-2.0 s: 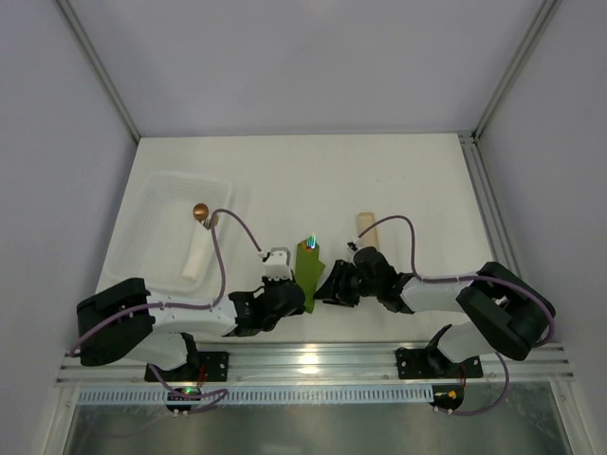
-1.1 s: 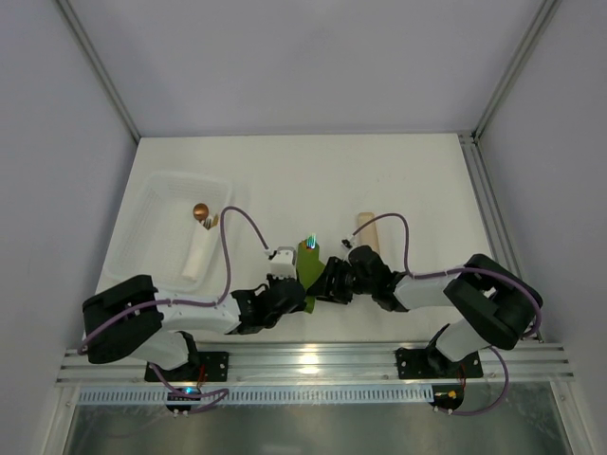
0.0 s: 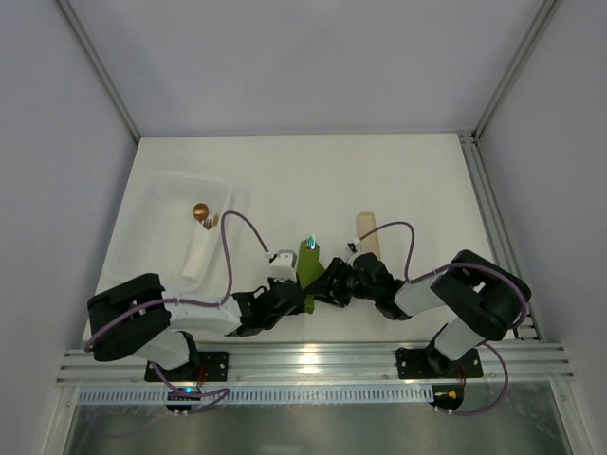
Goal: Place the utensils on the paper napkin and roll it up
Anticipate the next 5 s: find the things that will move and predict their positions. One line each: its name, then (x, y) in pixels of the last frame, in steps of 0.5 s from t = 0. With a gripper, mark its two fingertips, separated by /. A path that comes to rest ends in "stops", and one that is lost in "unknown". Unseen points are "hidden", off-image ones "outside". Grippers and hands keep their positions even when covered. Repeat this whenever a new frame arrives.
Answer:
robot's left gripper: (305, 293)/(305, 293) (304, 294)/(305, 294) (303, 293)/(304, 293) (279, 288)/(290, 288) (274, 297)/(296, 298) (278, 299)/(302, 298) (284, 300)/(304, 292) (296, 296)/(309, 281) (298, 289)/(310, 272) (305, 281)/(312, 264) (309, 278)/(314, 264)

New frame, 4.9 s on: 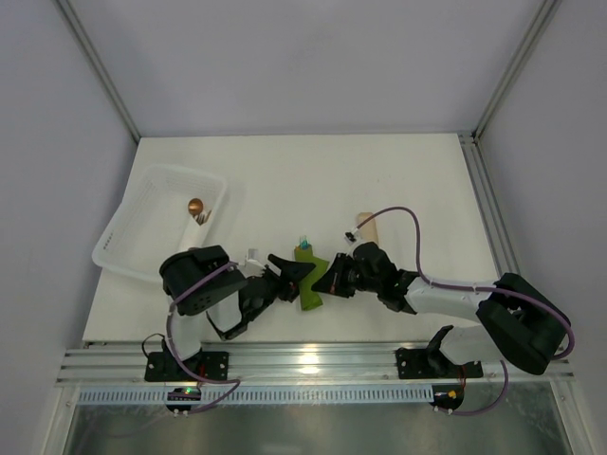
green napkin roll with utensils: (309, 275) (313, 280) (315, 279) (317, 280) (320, 275) (324, 269) (323, 267) (321, 267) stops
robot's left gripper: (309, 278)/(314, 264) (311, 280)/(317, 267) (313, 280)/(316, 274) (316, 280)/(317, 279) (319, 277)/(321, 276) (330, 266)/(332, 266) (318, 271)/(320, 272) (321, 269)/(323, 270) stops
robot's right gripper: (313, 287)/(313, 287) (319, 295)/(319, 295) (320, 294)/(320, 294) (322, 296)/(322, 296) (329, 293)/(335, 293) (336, 285)/(346, 282) (335, 281)/(345, 277) (320, 282)/(330, 278) (318, 282)/(328, 279) (317, 281)/(329, 276) (318, 276)/(332, 269)

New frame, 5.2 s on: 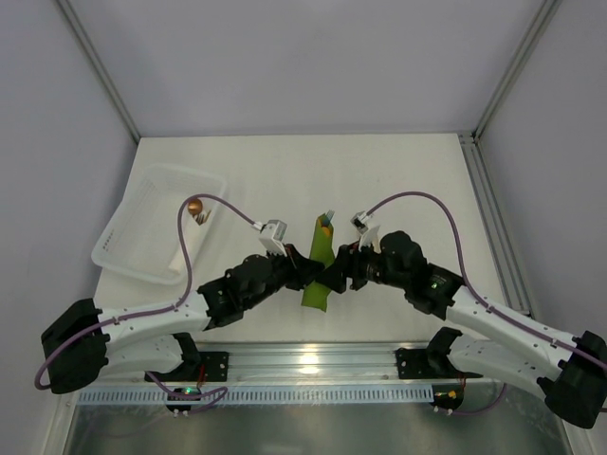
green napkin roll with utensils: (320, 263) (319, 260) (317, 261) (314, 263) (308, 266) (307, 269) (305, 270) stops
robot's left gripper: (321, 264)/(323, 265) (320, 263)/(322, 264) (318, 264)/(320, 264) (313, 265)/(315, 265) (308, 268)/(310, 269) (308, 271)/(309, 271) stops
robot's right gripper: (317, 278)/(331, 270) (311, 276)/(324, 267) (316, 270)/(332, 262) (334, 277)/(347, 266) (329, 289)/(334, 277) (326, 289)/(330, 279) (324, 278)/(325, 274) (323, 284)/(324, 282) (323, 283)/(323, 283) (311, 278)/(311, 278) (297, 277)/(297, 277)

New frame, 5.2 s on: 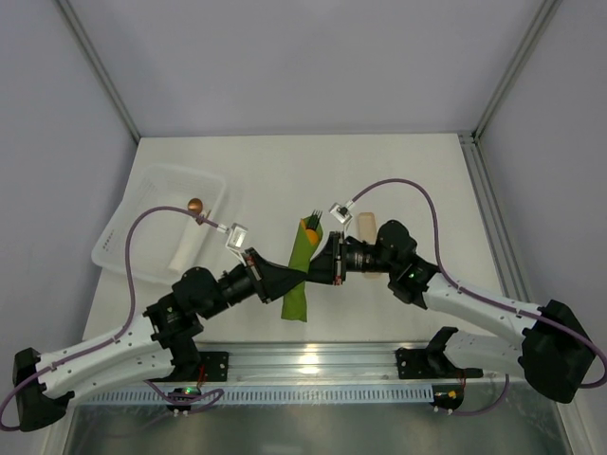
green napkin roll with utensils: (302, 267) (302, 267) (301, 261) (301, 257) (301, 257) (300, 255) (299, 253) (300, 252) (300, 251) (299, 251) (296, 258)
robot's left gripper: (306, 274)/(307, 274) (307, 272)/(308, 273) (302, 264)/(303, 265) (303, 260)/(304, 260) (303, 260)/(304, 260) (302, 259)/(304, 260) (303, 256)/(304, 256) (304, 255)/(305, 256) (303, 256)/(304, 256) (301, 255)/(302, 256) (299, 256)/(307, 261)
robot's right gripper: (295, 276)/(295, 276) (308, 275)/(310, 273) (325, 274)/(334, 267) (314, 270)/(325, 260) (300, 275)/(313, 265) (294, 276)/(307, 265) (294, 280)/(303, 269) (297, 278)/(301, 271) (297, 277)/(299, 271) (295, 275)/(295, 274) (294, 284)/(294, 284)

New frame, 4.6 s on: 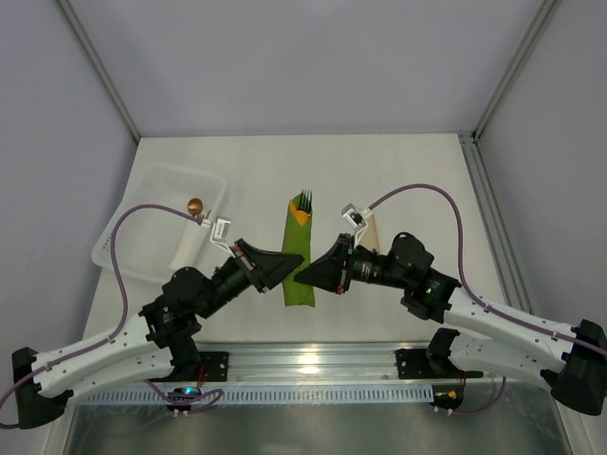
green napkin roll with utensils: (299, 251) (296, 259) (296, 262) (297, 264) (296, 264) (291, 265) (262, 245) (190, 213) (157, 210) (150, 220) (160, 223)
robot's left gripper: (301, 256)/(302, 257) (298, 256)/(306, 261) (298, 268)/(307, 272) (308, 268)/(312, 271) (310, 270)/(311, 271) (305, 271)/(306, 272) (274, 251)/(275, 251) (191, 219)/(192, 218) (154, 215)/(155, 215) (153, 231)/(154, 231) (165, 229)/(166, 229)
robot's right gripper: (295, 275)/(295, 275) (295, 285)/(295, 285) (296, 287)/(296, 286) (297, 288)/(297, 288) (297, 289)/(297, 289) (298, 299)/(302, 282) (320, 297)/(332, 284) (329, 303)/(346, 290) (340, 288)/(360, 278) (348, 276)/(370, 264) (346, 288)/(366, 276)

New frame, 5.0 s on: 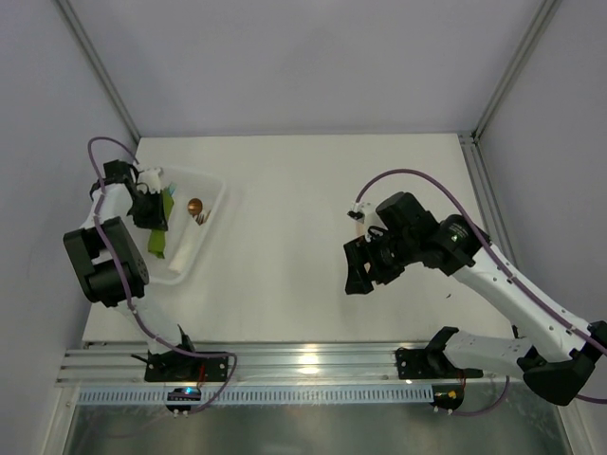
green napkin roll with utensils: (161, 223) (170, 230) (171, 230) (171, 231) (170, 232) (166, 233) (161, 233) stops
robot's left gripper: (167, 229)/(168, 229) (177, 236)/(178, 236) (178, 236)/(179, 236) (177, 237)/(178, 237) (174, 239)/(179, 238) (170, 239)/(177, 238) (161, 241)/(172, 239) (147, 230)/(174, 226) (123, 202)/(145, 197) (160, 209)/(160, 209) (239, 201)/(267, 194)
robot's right gripper: (347, 290)/(367, 278) (349, 291)/(369, 279) (349, 289)/(369, 277) (349, 287)/(369, 275) (349, 286)/(369, 274) (349, 286)/(370, 274) (351, 286)/(371, 274) (351, 286)/(371, 274) (351, 286)/(371, 273) (347, 280)/(369, 269) (347, 274)/(379, 269)

